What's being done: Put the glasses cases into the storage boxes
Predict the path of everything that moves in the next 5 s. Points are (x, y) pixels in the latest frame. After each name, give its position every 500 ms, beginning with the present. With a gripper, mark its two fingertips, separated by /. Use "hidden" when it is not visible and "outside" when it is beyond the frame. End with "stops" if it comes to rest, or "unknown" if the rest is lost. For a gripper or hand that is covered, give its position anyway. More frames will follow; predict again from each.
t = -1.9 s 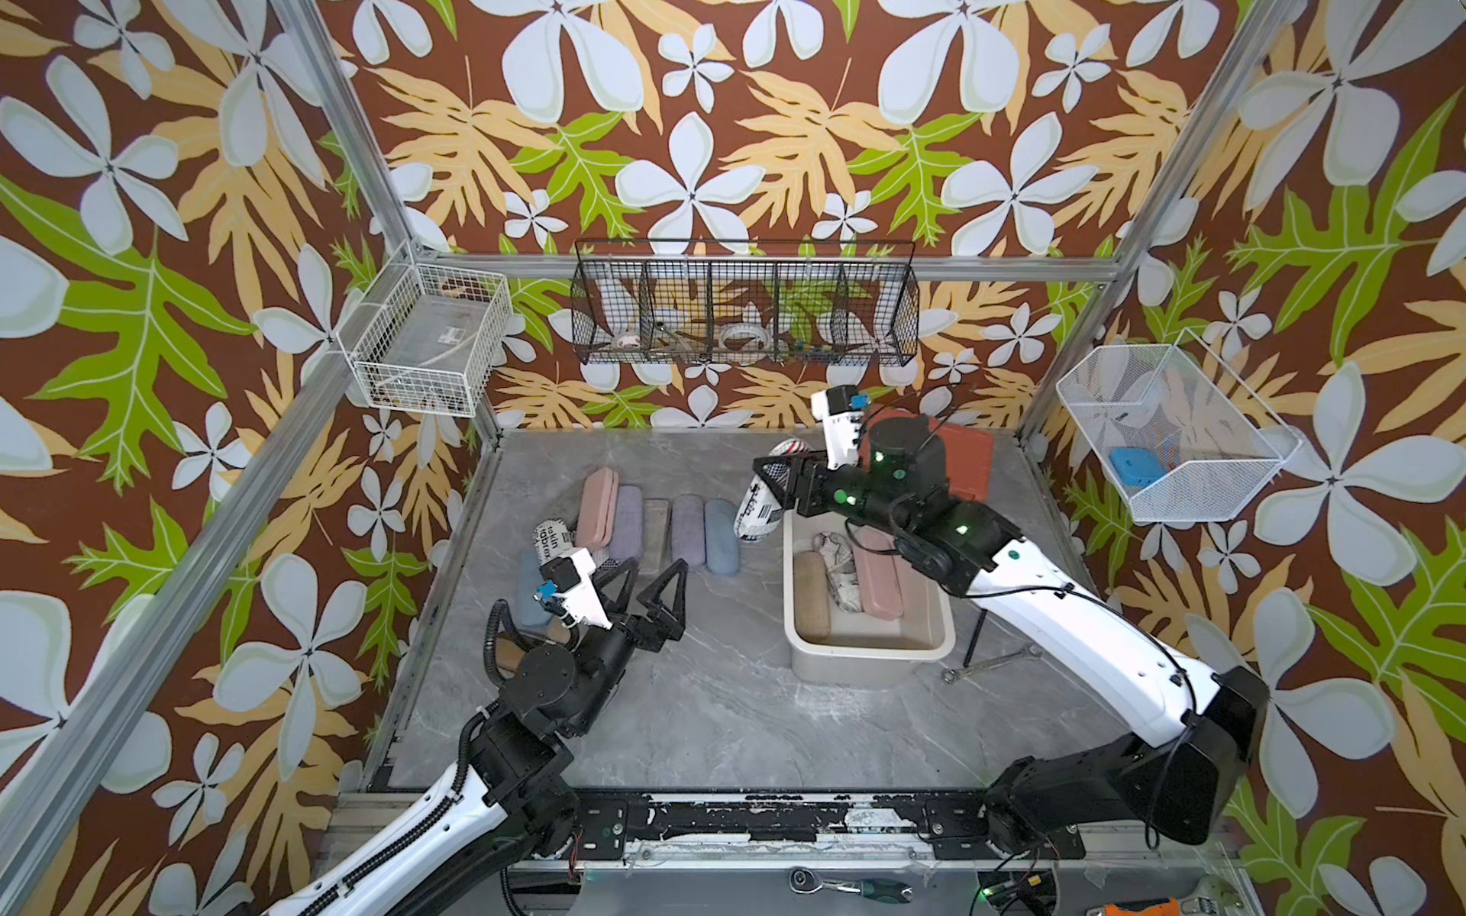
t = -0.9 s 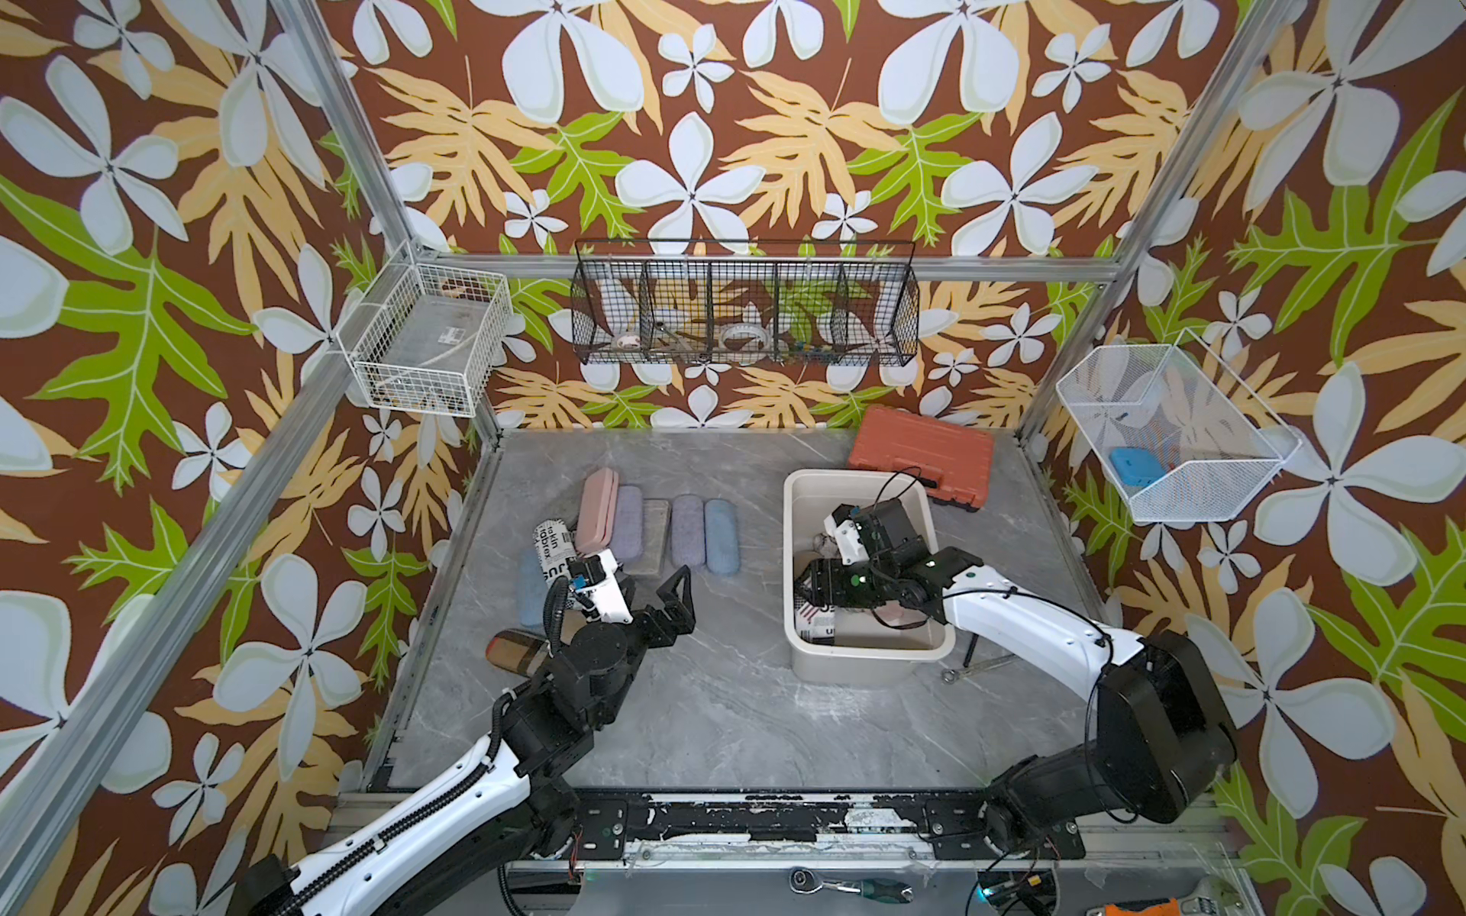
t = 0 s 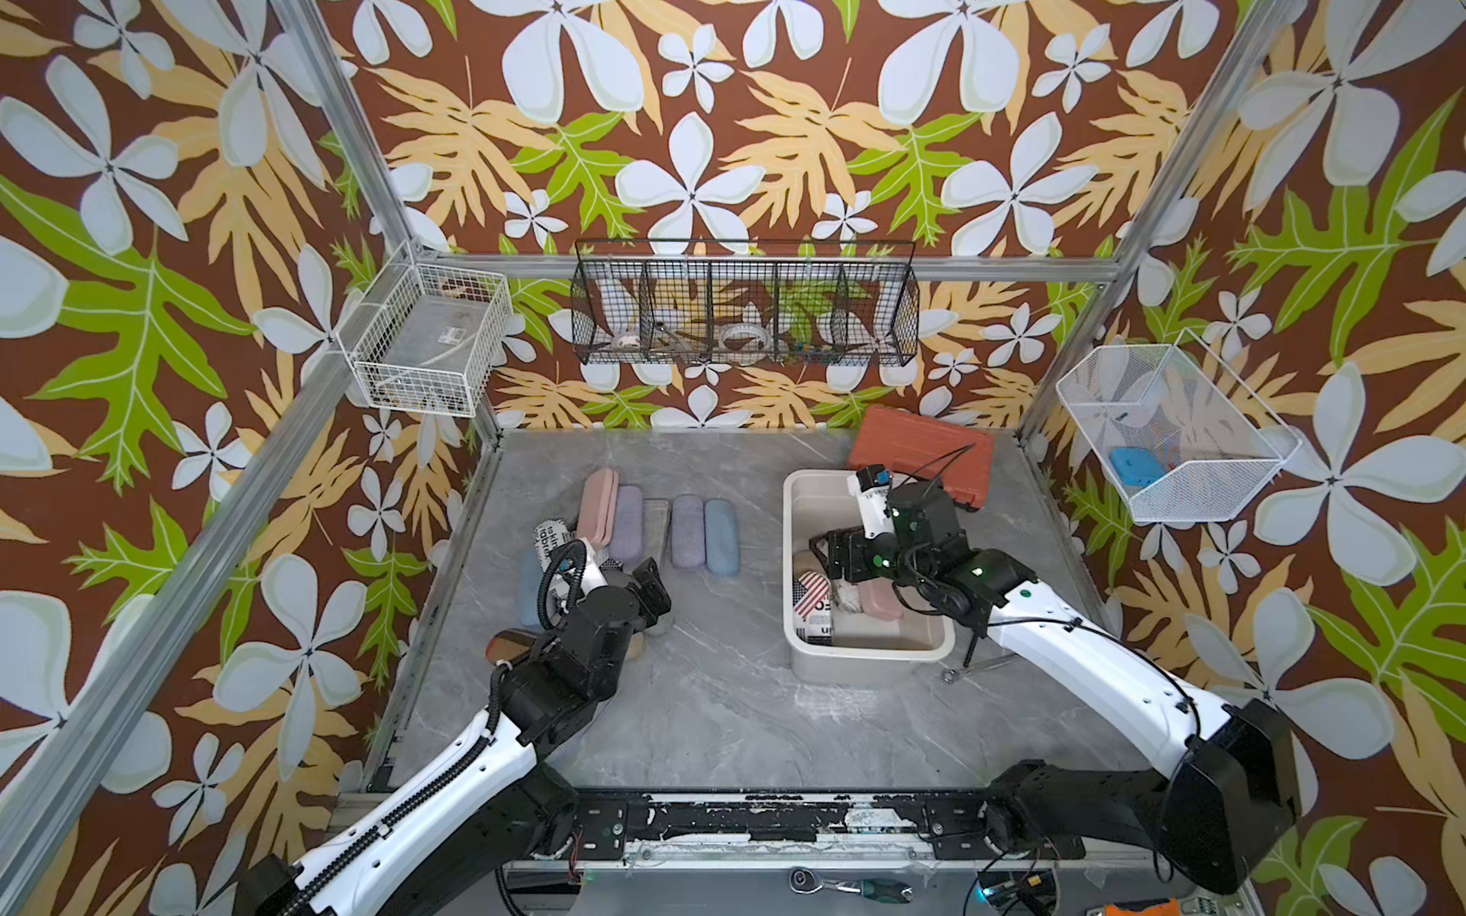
newspaper-print glasses case: (559, 559) (559, 559) (559, 559) (559, 559) (566, 568) (566, 568) (567, 568) (581, 566) (646, 553) (736, 533) (755, 530)
robot's left gripper: (600, 586)/(651, 563) (570, 607)/(622, 574) (531, 613)/(578, 571) (513, 624)/(552, 579) (532, 571)/(571, 543) (544, 570)/(576, 554) (539, 567)/(573, 550) (558, 578)/(591, 560) (637, 560)/(666, 553) (733, 535)/(762, 539) (752, 534)/(783, 539)
robot's right gripper: (810, 544)/(849, 536) (816, 545)/(856, 537) (828, 538)/(872, 530) (835, 534)/(880, 526) (837, 535)/(884, 526) (835, 536)/(879, 527) (837, 534)/(881, 525) (831, 532)/(874, 523) (815, 521)/(853, 516) (800, 499)/(833, 495) (756, 488)/(782, 484)

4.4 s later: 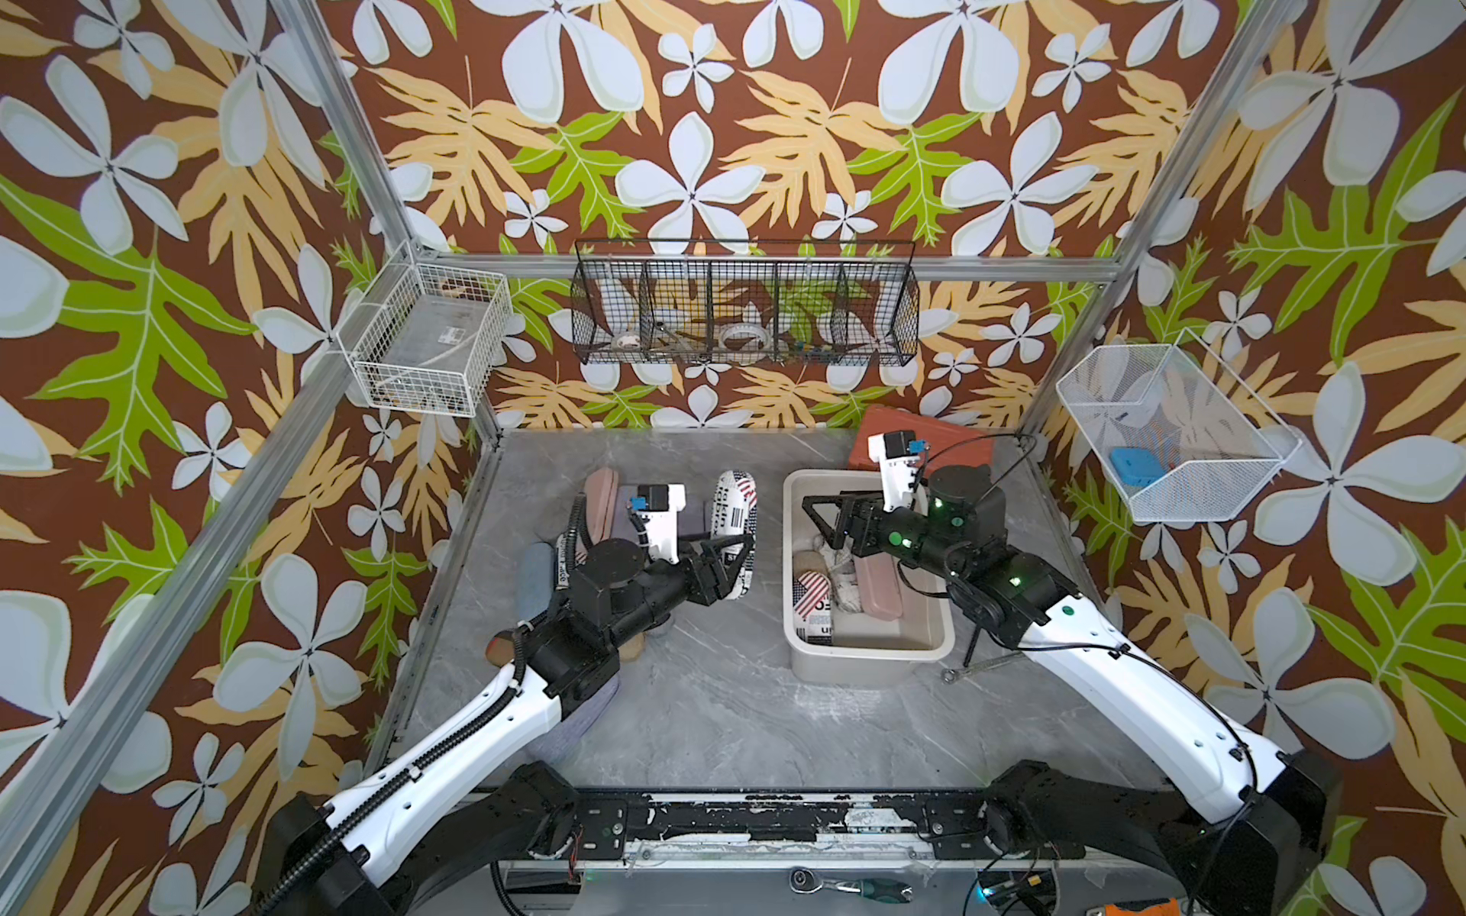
newspaper-print glasses case: (733, 534) (753, 530) (766, 524) (774, 515) (807, 542) (841, 568) stops
grey fabric glasses case: hidden hidden hidden hidden hidden hidden (632, 602) (632, 602) (637, 600) (641, 598) (671, 613)
robot's left gripper: (722, 535)/(751, 538) (752, 535)/(783, 540) (747, 531)/(780, 536) (708, 525)/(761, 531) (640, 555)/(699, 550) (636, 554)/(696, 545) (593, 546)/(653, 526) (594, 565)/(637, 542) (619, 617)/(660, 584) (626, 611)/(658, 585) (696, 620)/(728, 603)
robot's right gripper: (804, 502)/(838, 498) (761, 490)/(789, 485) (756, 493)/(768, 493) (771, 477)/(784, 476) (834, 502)/(849, 502) (822, 500)/(854, 501) (834, 515)/(869, 513) (836, 526)/(873, 523) stops

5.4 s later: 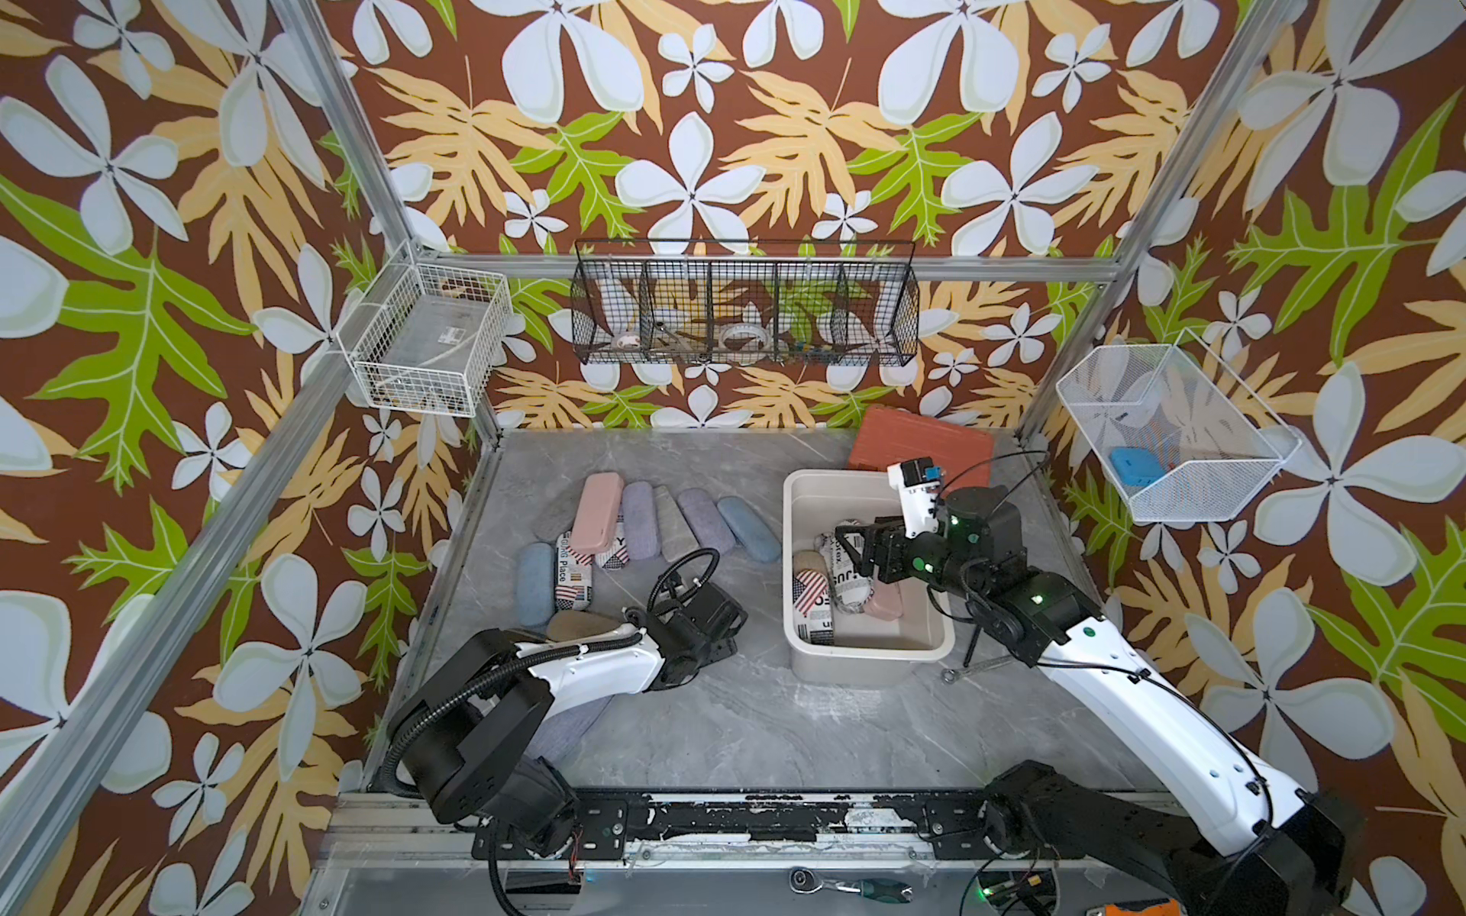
grey fabric glasses case: (694, 625) (696, 632) (691, 629) (685, 626) (688, 620) (697, 614) (699, 614) hidden (706, 559) (724, 532) (729, 519)
robot's left gripper: (685, 649)/(724, 634) (680, 640)/(730, 631) (677, 635)/(709, 630) (661, 636)/(691, 625) (658, 625)/(706, 608) (672, 612)/(715, 602) (667, 624)/(718, 619) (674, 629)/(703, 625) (679, 608)/(714, 604) (716, 548)/(750, 554) (713, 548)/(751, 557)
robot's right gripper: (836, 532)/(873, 524) (838, 530)/(876, 522) (836, 533)/(873, 525) (834, 534)/(870, 528) (829, 536)/(868, 529) (826, 538)/(866, 529) (825, 539)/(865, 530) (825, 540)/(863, 531) (818, 534)/(854, 527) (742, 509)/(771, 504) (718, 509)/(728, 507)

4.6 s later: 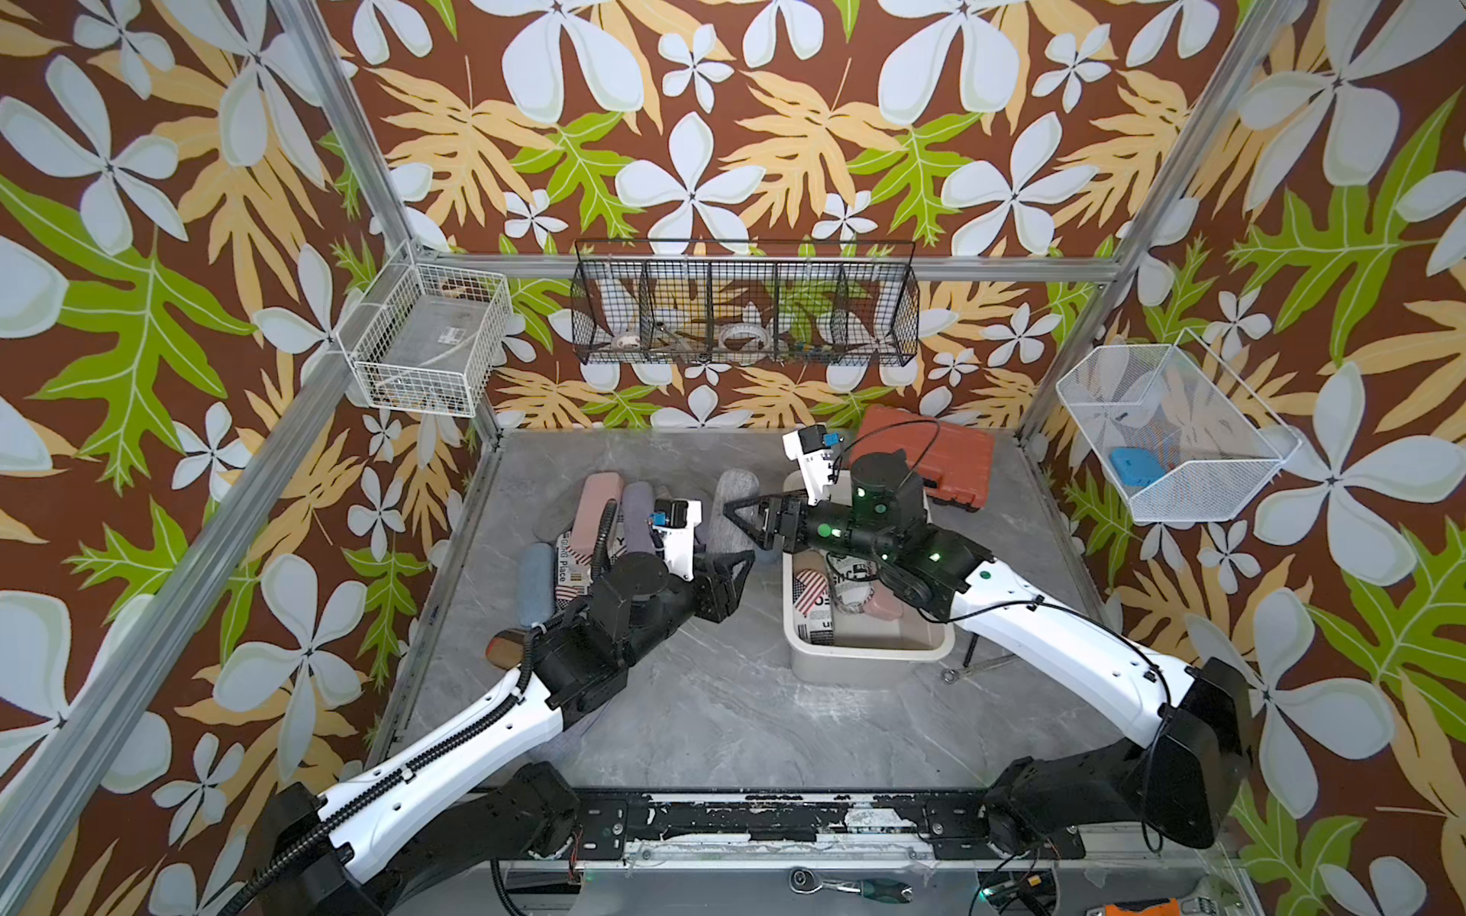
grey fabric glasses case: (731, 522) (729, 518) (812, 492) (819, 541) (826, 552) stops
robot's left gripper: (719, 548)/(752, 555) (702, 548)/(758, 563) (636, 566)/(694, 569) (634, 574)/(693, 571) (638, 581)/(697, 575) (626, 581)/(685, 564) (590, 611)/(638, 580) (590, 640)/(634, 601) (609, 637)/(644, 603) (601, 594)/(642, 563) (574, 626)/(612, 595)
robot's right gripper: (726, 509)/(753, 504) (720, 507)/(729, 506) (794, 470)/(807, 470) (805, 521)/(821, 521) (810, 506)/(839, 507) (836, 524)/(865, 523) (847, 549)/(859, 549) (837, 547)/(872, 547) (841, 543)/(878, 543) (843, 540)/(885, 539) (846, 539)/(890, 538)

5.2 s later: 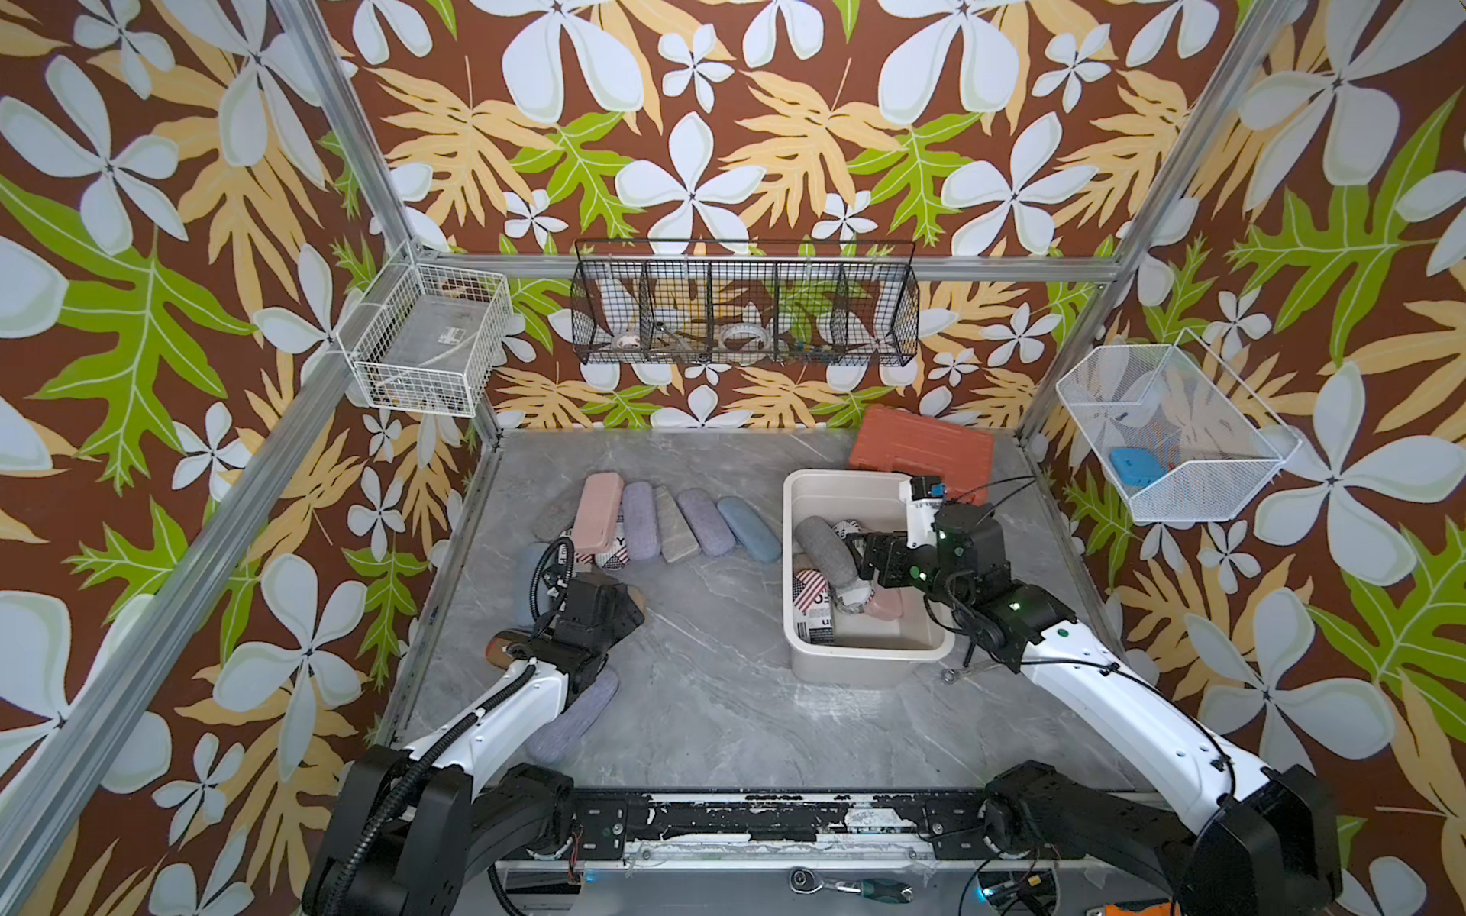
tan fabric glasses case: (607, 616) hidden hidden hidden hidden (619, 611) (649, 621) (667, 627) stops
robot's left gripper: (590, 629)/(629, 600) (648, 617)/(688, 593) (588, 600)/(635, 568) (598, 608)/(641, 584) (656, 611)/(697, 592) (583, 587)/(628, 556) (618, 604)/(664, 583) (654, 594)/(699, 572) (612, 617)/(665, 595) (627, 594)/(678, 578) (638, 630)/(685, 614)

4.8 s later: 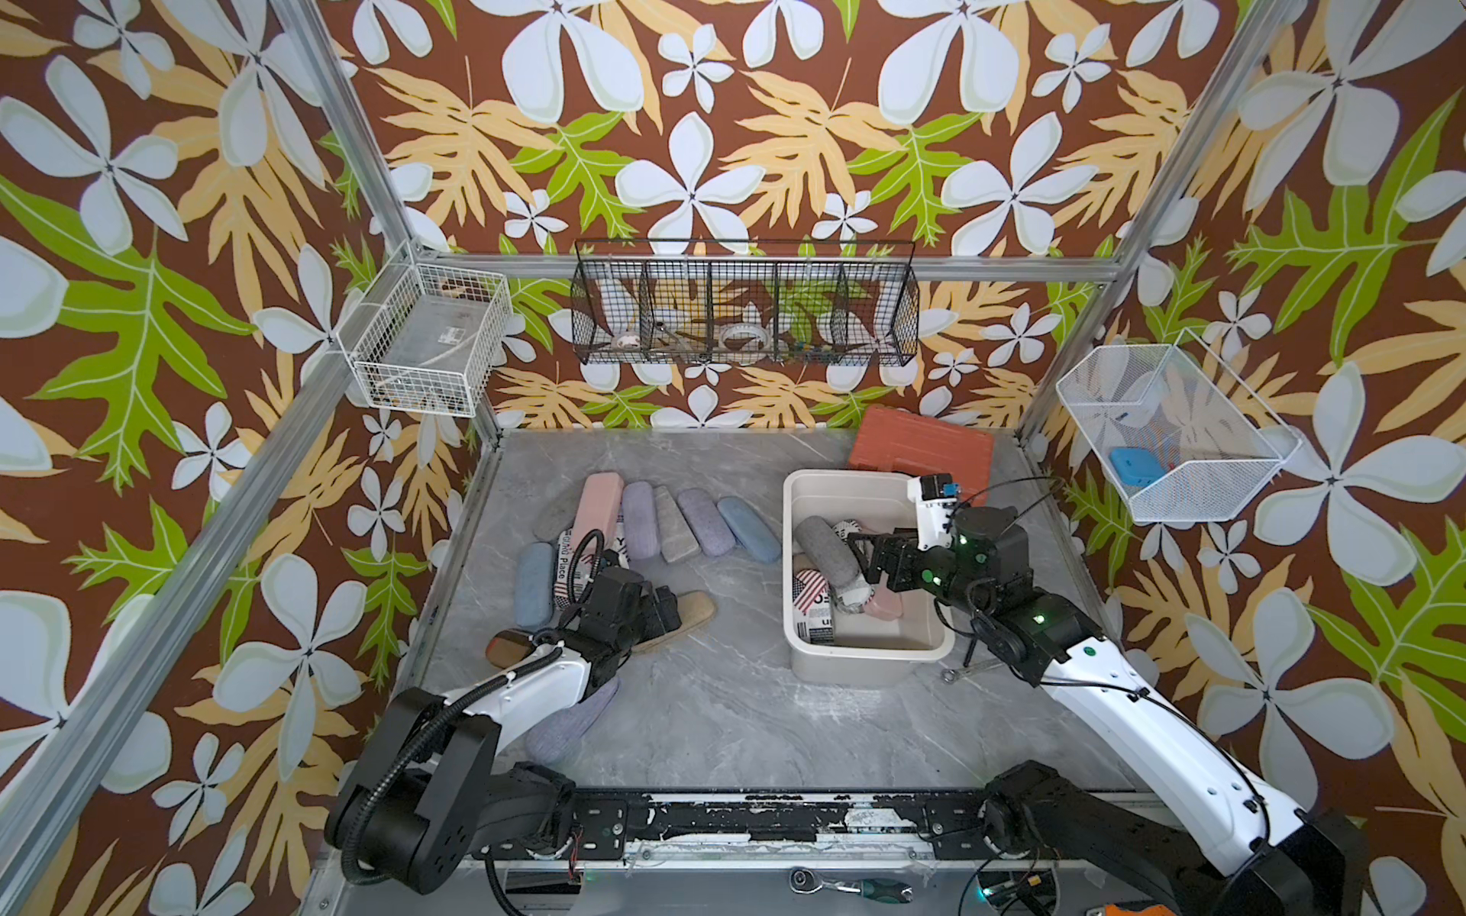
tan fabric glasses case: (673, 618) (671, 620) (673, 623) (676, 615) (685, 586) (700, 563) (723, 548) (735, 540) (766, 511) (843, 509) (887, 539)
robot's left gripper: (628, 617)/(675, 600) (635, 613)/(686, 594) (653, 618)/(701, 613) (650, 643)/(691, 641) (654, 629)/(691, 628) (697, 589)/(734, 591) (723, 574)/(760, 581) (721, 573)/(758, 578) (673, 565)/(732, 568) (606, 571)/(668, 558) (611, 566)/(676, 557)
robot's right gripper: (849, 538)/(891, 534) (847, 536)/(891, 532) (848, 539)/(889, 534) (848, 538)/(886, 533) (850, 537)/(886, 533) (821, 523)/(851, 521) (751, 510)/(771, 509) (731, 521)/(742, 521) (731, 507)/(740, 506) (846, 473)/(858, 473) (884, 514)/(900, 512)

